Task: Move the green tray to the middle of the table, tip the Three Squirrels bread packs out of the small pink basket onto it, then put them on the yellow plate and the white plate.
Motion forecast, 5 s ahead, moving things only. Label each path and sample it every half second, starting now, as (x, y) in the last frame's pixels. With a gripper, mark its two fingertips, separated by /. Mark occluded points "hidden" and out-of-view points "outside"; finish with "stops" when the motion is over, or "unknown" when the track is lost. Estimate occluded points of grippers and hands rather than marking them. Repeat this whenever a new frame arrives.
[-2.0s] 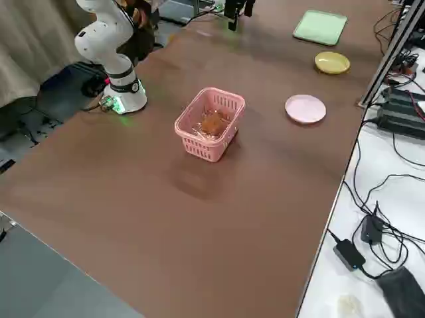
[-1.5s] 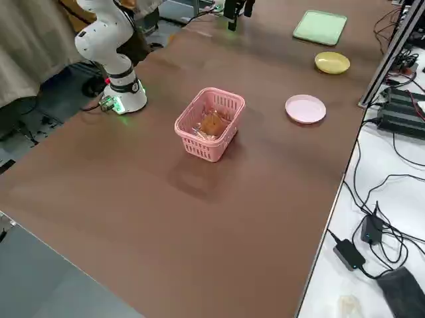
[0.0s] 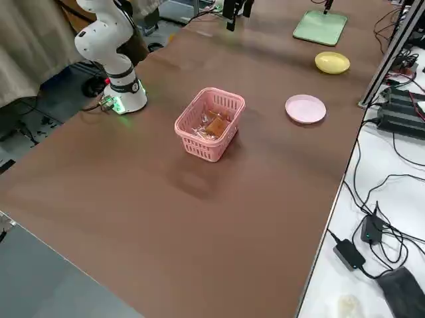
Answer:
green tray: (320, 28) (320, 29) (319, 31) (309, 38) (285, 54) (261, 70) (261, 72) stops
left gripper: (230, 30)/(246, 17) (230, 30)/(246, 17) (229, 30)/(245, 17) (229, 30)/(245, 17) (230, 30)/(246, 17) (231, 30)/(246, 17) (229, 48)/(241, 35) (226, 66)/(236, 53) (223, 79)/(232, 67) (220, 91)/(227, 80) (220, 98)/(225, 90)
right gripper: (325, 14)/(327, 11) (322, 15)/(324, 12) (320, 16)/(321, 14) (311, 22)/(312, 20) (293, 35)/(294, 33) (275, 48)/(276, 46) (303, 28)/(305, 26) (331, 9)/(334, 6) outside outside outside

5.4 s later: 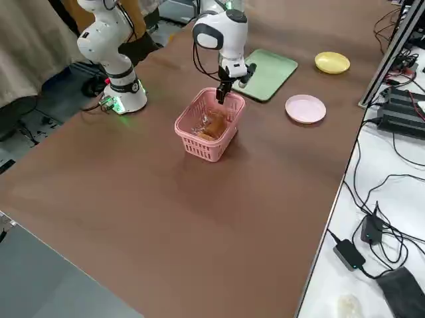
pink basket: (210, 124) (219, 113) (228, 102) (237, 91) (246, 80) (254, 69) (261, 58) (268, 47) (269, 44) (270, 41) (271, 41)
wrapped bread pack: (215, 127) (225, 116) (234, 106) (244, 96) (254, 86) (261, 75) (268, 65) (275, 54) (275, 49) stops
wrapped bread pack: (207, 134) (216, 125) (226, 117) (235, 108) (245, 99) (252, 89) (259, 78) (266, 68) (266, 64) stops
wrapped bread pack: (208, 122) (216, 113) (225, 104) (233, 95) (242, 86) (250, 76) (258, 65) (266, 54) (265, 52) stops
wrapped bread pack: (217, 117) (225, 106) (233, 94) (241, 83) (249, 71) (257, 60) (266, 49) (274, 38) (274, 37) stops
left gripper: (220, 103)/(222, 99) (229, 91)/(231, 87) (237, 79)/(239, 75) (245, 67)/(247, 63) (253, 55)/(255, 51) (259, 45)/(260, 41) (264, 36)/(265, 32) (268, 26)/(270, 23) (274, 25)/(276, 22) (278, 23)/(280, 20) (279, 22)/(281, 19)

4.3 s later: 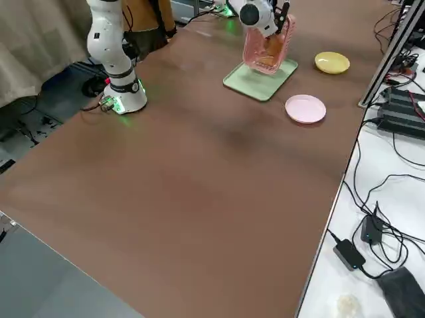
pink basket: (269, 42) (271, 41) (272, 40) (274, 40) (274, 38) (275, 37) (275, 36) (276, 37) (276, 39) (276, 42) (274, 38)
wrapped bread pack: (274, 46) (274, 47) (273, 48) (272, 49) (257, 55) (243, 62) (235, 68) (236, 72) stops
wrapped bread pack: (266, 62) (267, 61) (268, 61) (270, 62) (269, 66) (268, 70) (268, 72) (268, 73) (267, 74) (267, 75) (266, 78)
wrapped bread pack: (265, 50) (265, 51) (265, 51) (265, 52) (265, 54) (265, 56) (265, 58) (265, 59) (264, 63) (264, 67) (261, 68)
wrapped bread pack: (275, 36) (277, 38) (278, 40) (279, 41) (279, 44) (278, 48) (279, 50) (279, 51) (278, 52) stops
left gripper: (278, 24)/(280, 21) (279, 22)/(281, 19) (280, 21)/(282, 18) (278, 23)/(280, 20) (277, 24)/(279, 21) (277, 25)/(279, 21) (277, 26)/(279, 23) (276, 27)/(278, 24) (274, 26)/(276, 23) (272, 25)/(274, 22) (268, 21)/(270, 18)

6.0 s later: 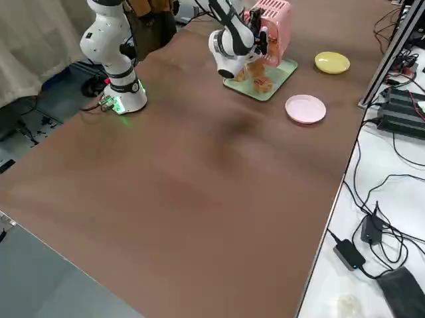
pink basket: (268, 32) (273, 27) (279, 26) (286, 26) (288, 28) (275, 45) (249, 75) (218, 107) (213, 115) (207, 122) (203, 128)
wrapped bread pack: (271, 48) (276, 50) (277, 54) (277, 59) (277, 62) stops
left gripper: (261, 13)/(263, 11) (265, 12)/(267, 10) (272, 10)/(274, 7) (280, 7)/(282, 5) (284, 7)/(286, 4) (276, 16)/(278, 12) (253, 46)/(255, 42) (225, 82)/(227, 78) (222, 90)/(224, 86) (218, 98)/(220, 94) (217, 100)/(221, 95)
right gripper: outside outside outside outside outside (308, 9)/(317, 3) (297, 22)/(308, 16) (284, 38)/(297, 34) (280, 48)/(292, 43) (275, 57)/(287, 53) (273, 65)/(284, 60)

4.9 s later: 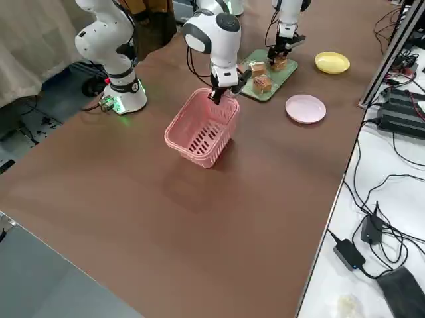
wrapped bread pack: (278, 63) (285, 62) (292, 61) (291, 61) stops
left gripper: (216, 104)/(218, 100) (224, 86)/(231, 76) (232, 68)/(245, 52) (228, 54)/(244, 39) (224, 44)/(240, 30) stops
right gripper: (272, 65)/(283, 60) (279, 65)/(288, 60) (285, 65)/(294, 60) (288, 64)/(295, 59) (286, 63)/(293, 57) (274, 63)/(282, 57) (262, 63)/(272, 56) (253, 64)/(263, 56) (255, 67)/(263, 60) (257, 70)/(262, 63) (260, 70)/(263, 64)

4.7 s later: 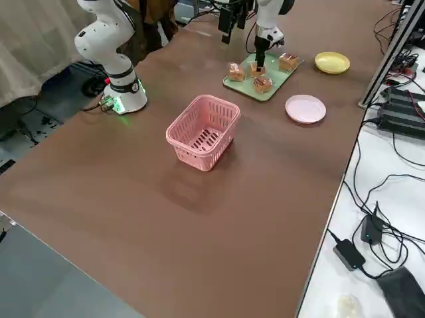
wrapped bread pack: (257, 69) (261, 66) (264, 64) (268, 61) (261, 54) stops
right gripper: (258, 71)/(262, 65) (260, 69)/(265, 63) (262, 68)/(267, 62) (264, 66)/(270, 60) (257, 60)/(263, 53) (256, 58)/(262, 51) (257, 57)/(263, 50) (258, 56)/(264, 50) (272, 46)/(279, 35) (266, 52)/(273, 41) (257, 60)/(264, 52)

